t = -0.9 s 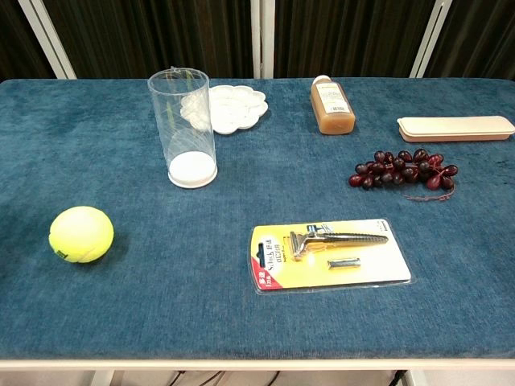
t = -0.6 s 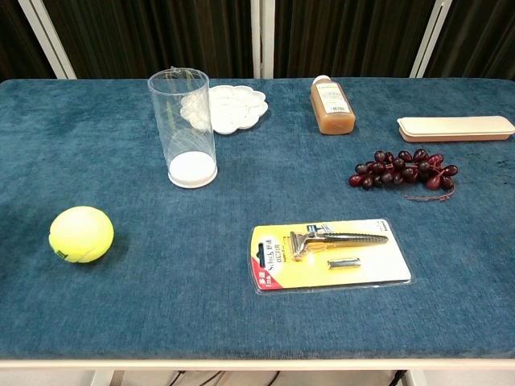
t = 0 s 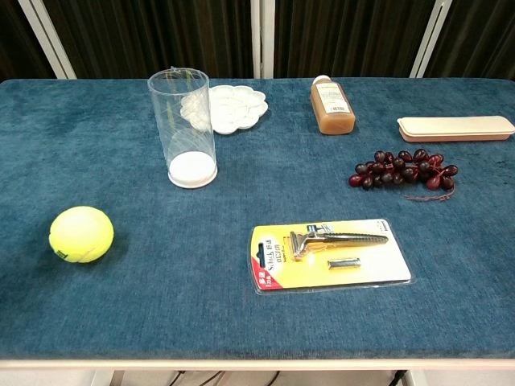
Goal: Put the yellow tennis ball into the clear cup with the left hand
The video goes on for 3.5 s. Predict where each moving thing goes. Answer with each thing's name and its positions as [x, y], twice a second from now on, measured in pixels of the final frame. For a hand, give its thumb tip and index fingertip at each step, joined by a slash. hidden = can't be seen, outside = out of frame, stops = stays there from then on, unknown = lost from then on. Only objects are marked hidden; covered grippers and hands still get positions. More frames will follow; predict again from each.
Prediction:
yellow tennis ball: [81, 234] [81, 234] [81, 234] [67, 163] [74, 69] [150, 45] [173, 87] [188, 157]
left robot hand: outside [55, 278]/[121, 175] [72, 278]/[120, 214] [70, 197]/[99, 142] [88, 100]/[101, 47] [164, 72]/[170, 20] [173, 85]/[150, 45] [127, 74]/[103, 18]

